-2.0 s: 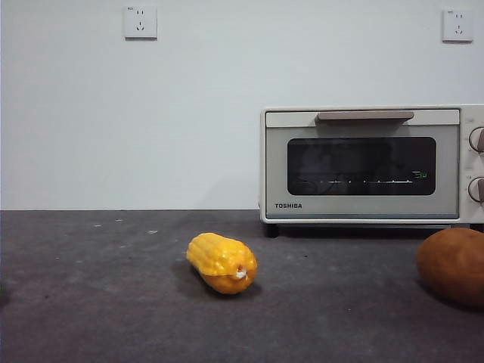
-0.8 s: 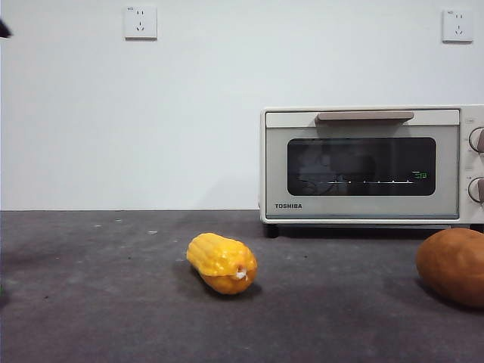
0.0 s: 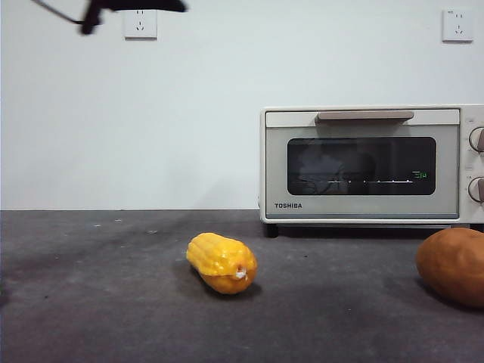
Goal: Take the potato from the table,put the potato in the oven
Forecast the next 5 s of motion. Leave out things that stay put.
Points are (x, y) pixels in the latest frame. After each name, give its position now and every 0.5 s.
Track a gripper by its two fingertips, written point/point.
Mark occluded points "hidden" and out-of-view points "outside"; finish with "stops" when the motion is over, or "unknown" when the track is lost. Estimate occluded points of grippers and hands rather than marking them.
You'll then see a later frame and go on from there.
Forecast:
oven door with glass window: (362, 164) (362, 164) (362, 164) (362, 164) (362, 164) (362, 164) (362, 164) (364, 164) (369, 166) (376, 177) (379, 190)
left gripper: (185, 11)/(186, 8) (262, 34)/(263, 31) (295, 33)/(297, 30) (322, 36)/(324, 32) (339, 65)/(342, 61) (349, 98)/(351, 94) (347, 111)/(350, 107) (346, 113)/(349, 109) (369, 119)/(372, 116) (378, 156)/(381, 152) (362, 192)/(366, 189)

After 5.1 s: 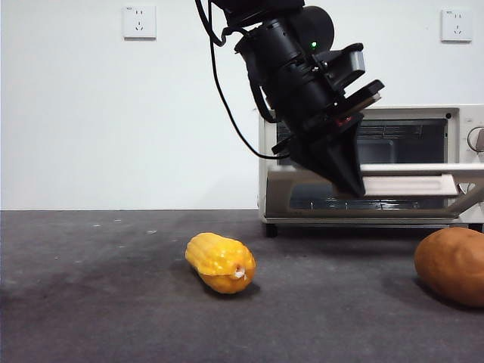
brown potato: (458, 268) (458, 268) (458, 268) (458, 268) (458, 268) (458, 268) (458, 268) (439, 243) (377, 161) (354, 148) (357, 164)
oven door with glass window: (380, 191) (382, 224) stops
left gripper: (359, 197)/(364, 194) (372, 191)/(376, 188) (359, 148)/(364, 145) outside outside outside outside outside outside outside outside
right gripper: outside outside outside outside (407, 125)/(482, 129) (404, 169)/(482, 172) (397, 242)/(482, 244) (383, 250)/(465, 250) (340, 166)/(402, 164) (328, 151)/(377, 151) (335, 165)/(379, 168)

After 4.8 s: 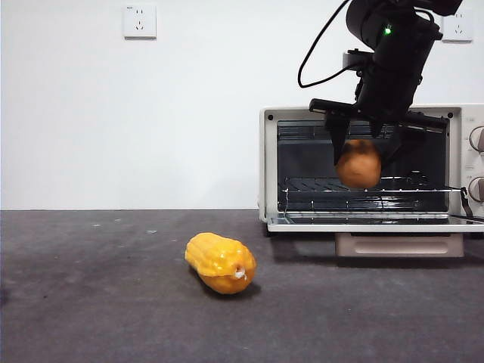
oven door with glass window: (382, 224) (382, 224) (382, 224) (382, 224) (382, 224) (382, 224) (382, 224) (382, 224) (382, 224) (384, 222) (384, 207)
left gripper: outside outside outside outside outside (239, 150)/(243, 147) (231, 199)/(235, 196) (245, 220)/(249, 217) (256, 227)/(259, 224) (268, 237)/(271, 234) (276, 226)/(278, 223)
right gripper: (336, 166)/(380, 169) (334, 164)/(378, 167) (327, 161)/(391, 168) (336, 146)/(404, 155) (368, 9)/(456, 23) outside outside outside outside outside outside

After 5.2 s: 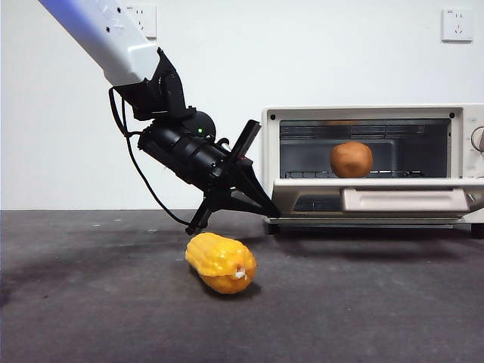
brown potato: (351, 160) (346, 158) (345, 159) (341, 162) stops
oven door with glass window: (383, 198) (375, 172) (374, 171) (367, 164) stops
left gripper: (278, 217)/(280, 214) (291, 183)/(293, 180) (285, 173)/(287, 170) (289, 127)/(290, 125) (288, 68)/(289, 65) (282, 21)/(283, 19) outside outside outside outside outside

